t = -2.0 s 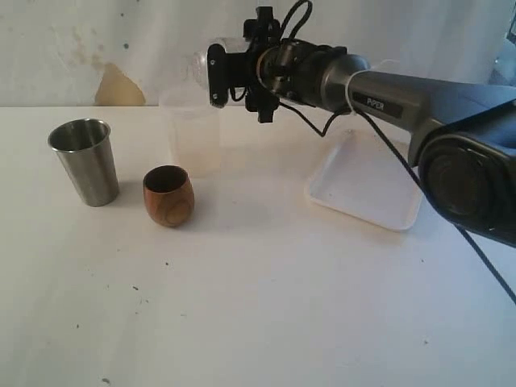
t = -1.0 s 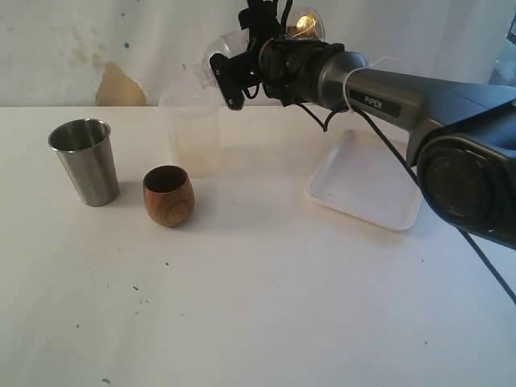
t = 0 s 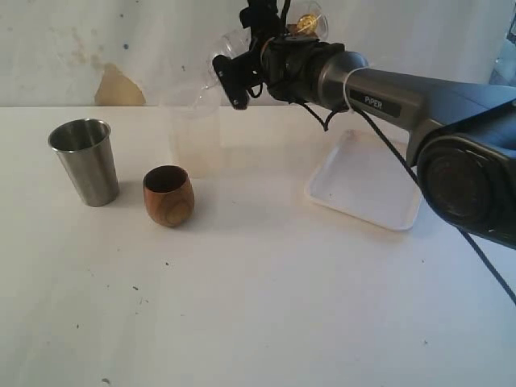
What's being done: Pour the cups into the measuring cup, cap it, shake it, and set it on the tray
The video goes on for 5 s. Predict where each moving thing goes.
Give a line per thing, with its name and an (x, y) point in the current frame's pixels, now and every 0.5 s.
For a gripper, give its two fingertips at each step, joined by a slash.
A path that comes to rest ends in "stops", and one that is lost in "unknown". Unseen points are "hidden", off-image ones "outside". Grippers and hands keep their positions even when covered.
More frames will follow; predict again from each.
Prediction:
clear shaker with brown pieces: (264, 45) (264, 43) (263, 41) (261, 39) (259, 37) (255, 35) (257, 35) (255, 35) stops
robot's right gripper: (274, 63)/(255, 15) (276, 60)/(255, 13) (275, 53)/(251, 7) (274, 49)/(249, 3) (270, 49)/(245, 3) (269, 46)/outside (271, 44)/(242, 0) (271, 44)/(240, 1) stops

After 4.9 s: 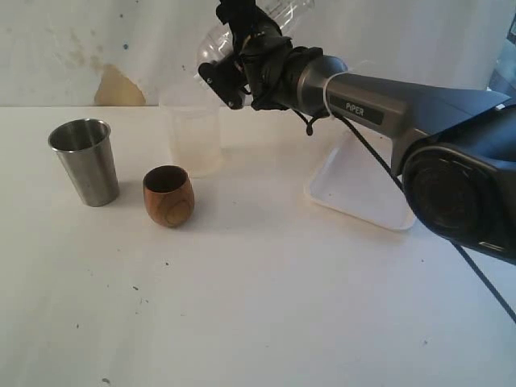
clear shaker with brown pieces: (253, 35) (251, 36) (245, 38) (244, 37) (257, 34) (313, 30) (365, 21) (396, 41) (404, 78) (412, 115) (409, 124)
robot's right gripper: (269, 44)/(238, 1) (268, 44)/(237, 2) (257, 48)/(229, 3) (255, 51)/(234, 2) (245, 56)/(257, 3) (294, 36)/(336, 8) (338, 26)/(376, 10) (383, 42)/(414, 25) (388, 80)/(421, 62) (377, 126)/(405, 109) (374, 136)/(401, 119)

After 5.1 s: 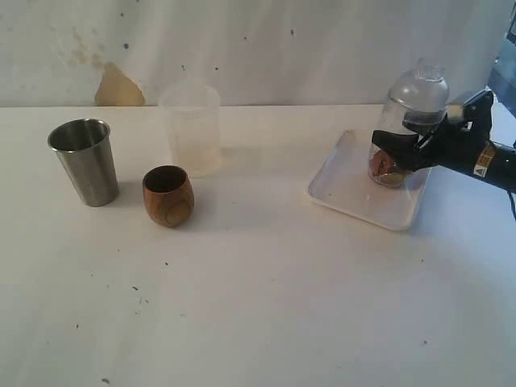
robot's right gripper: (374, 136)/(401, 119) (373, 134)/(403, 116) (372, 133)/(402, 117) (404, 137)/(431, 121) (417, 151)/(442, 130) (465, 133)/(495, 116) (488, 62)/outside outside outside outside outside

